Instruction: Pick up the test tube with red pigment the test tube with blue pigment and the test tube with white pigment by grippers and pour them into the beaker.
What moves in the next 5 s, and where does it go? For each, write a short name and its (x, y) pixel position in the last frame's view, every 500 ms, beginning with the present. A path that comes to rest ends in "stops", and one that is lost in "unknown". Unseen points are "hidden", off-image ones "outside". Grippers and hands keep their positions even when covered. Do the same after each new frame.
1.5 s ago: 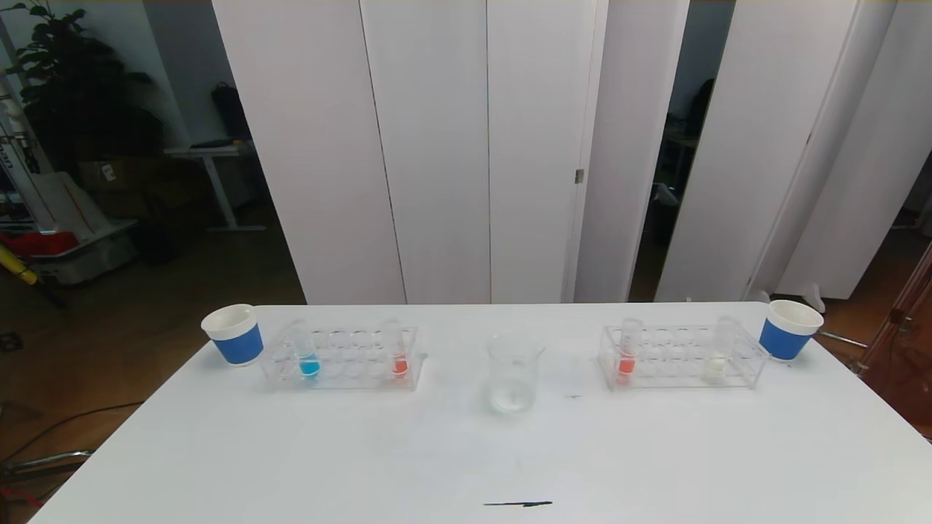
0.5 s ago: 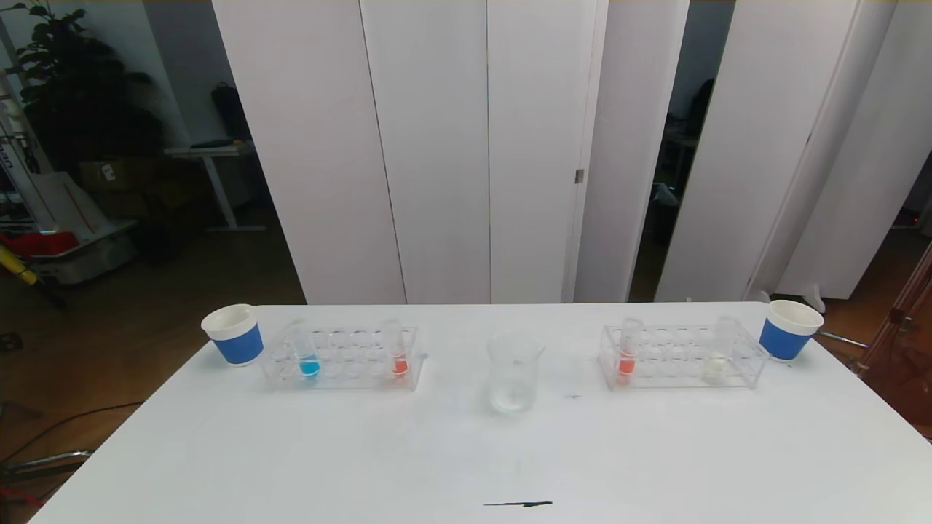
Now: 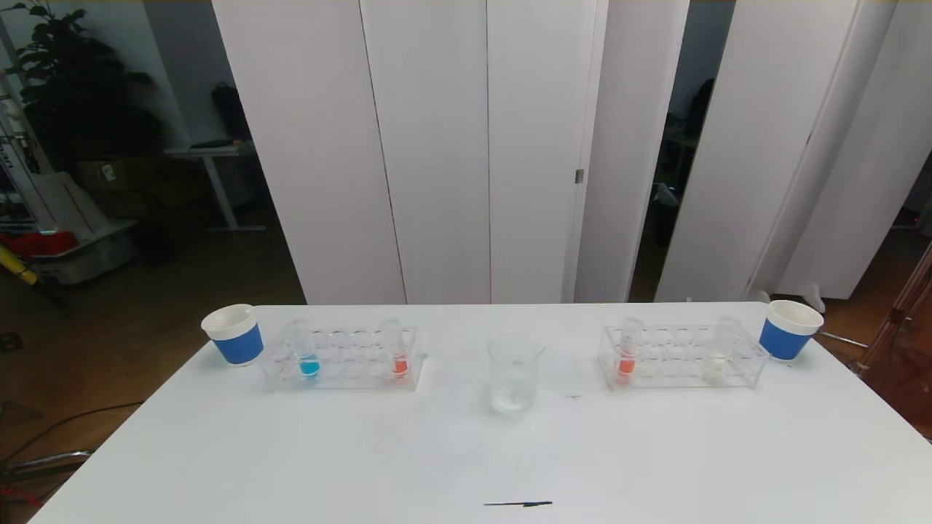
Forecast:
robot's right gripper: outside outside outside outside (823, 283) (721, 352) (686, 380) (650, 344) (639, 340) stops

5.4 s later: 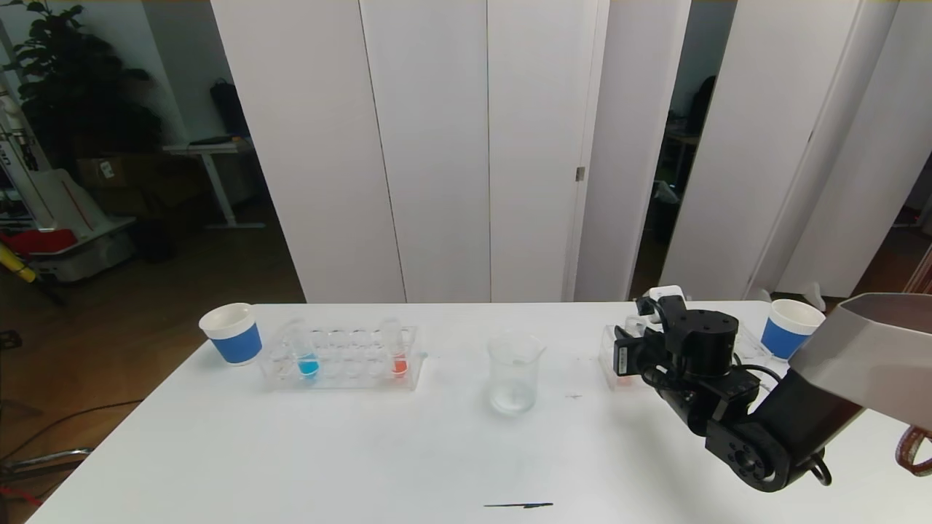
test tube with red pigment: (628, 351) (631, 337) (622, 283) (598, 241) (560, 232) (541, 243) (536, 259) (534, 268) (538, 269) (535, 265) (531, 257)
robot's right gripper: (636, 335) (638, 325) (635, 276) (600, 218) (562, 221) (536, 249) (535, 261) (534, 269) (539, 272) (535, 267) (532, 266)

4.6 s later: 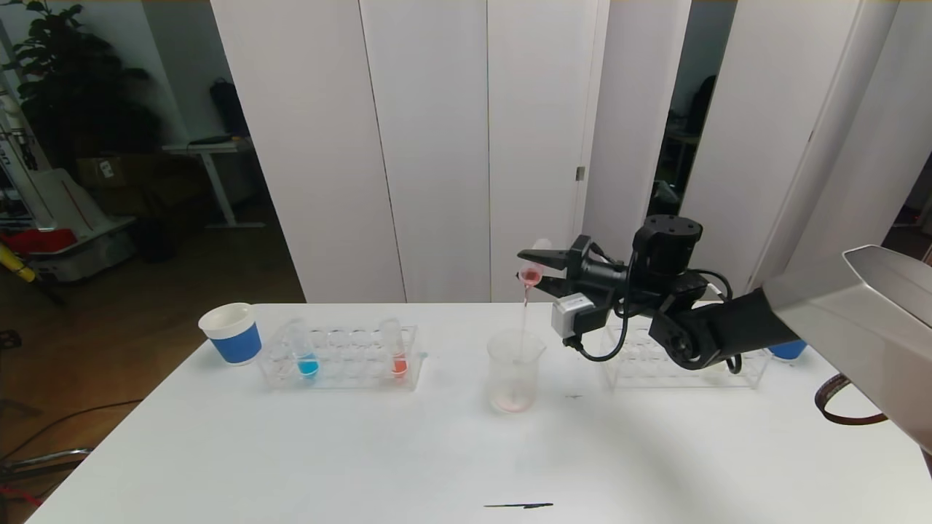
test tube with red pigment: (534, 263) (530, 256) (526, 249) (525, 241) (530, 215) (550, 192) (580, 204) (597, 234) (644, 217) (745, 186) (857, 184)
robot's right gripper: (534, 267) (531, 265) (526, 255) (524, 251) (518, 237) (541, 180) (582, 186) (594, 230) (625, 213) (775, 154) (884, 166)

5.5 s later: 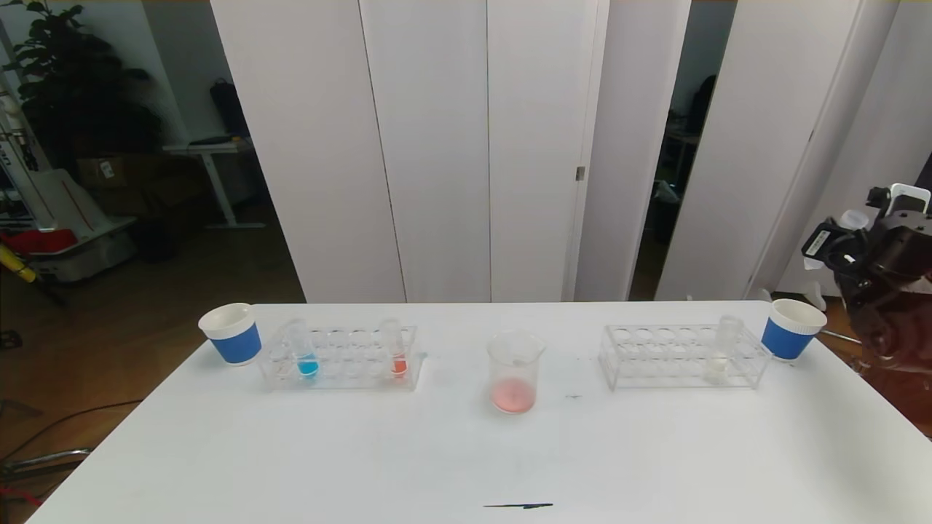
test tube with red pigment: (833, 240) (807, 291) (800, 308) (799, 311) (801, 320) stops
robot's right gripper: (845, 234) (817, 283) (810, 305) (812, 305) (812, 303) (823, 278) (856, 218) outside outside stops

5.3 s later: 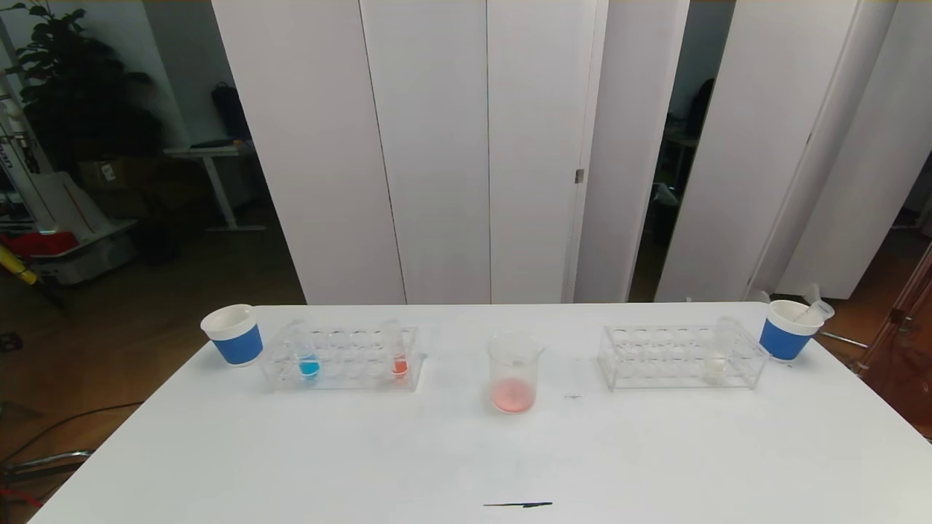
test tube with blue pigment: (303, 351) (303, 351) (303, 351) (303, 351) (303, 351) (303, 351) (303, 351) (303, 351) (303, 351) (301, 346) (294, 320)
robot's left gripper: outside outside outside (10, 285) (203, 318) (254, 354) (284, 350) (295, 336) stops

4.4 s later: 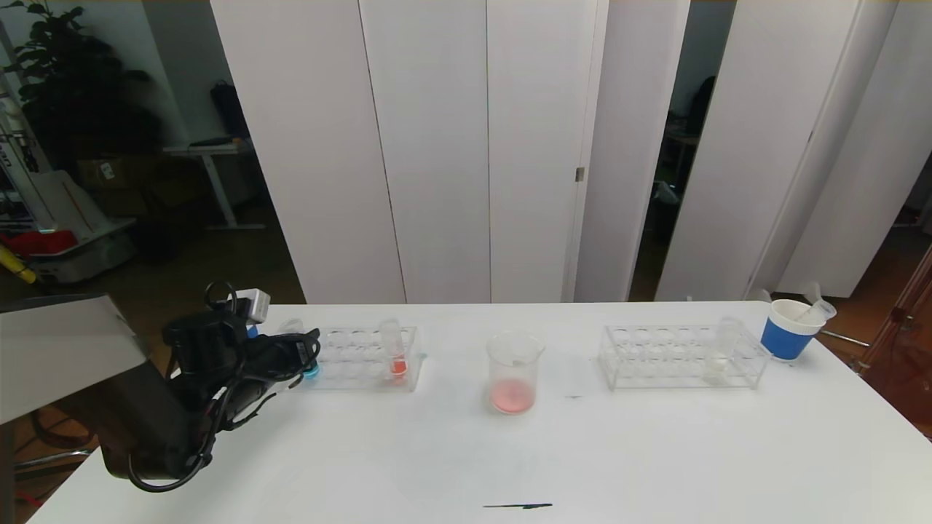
test tube with blue pigment: (303, 351) (296, 325) (289, 299) (300, 269) (359, 243) (441, 259) (489, 271) (500, 280) (494, 281) (492, 277) (497, 274)
robot's left gripper: (300, 338) (302, 336) (299, 307) (293, 249) (367, 229) (451, 246) (502, 273) (511, 275) (503, 274) (502, 270) (509, 269)

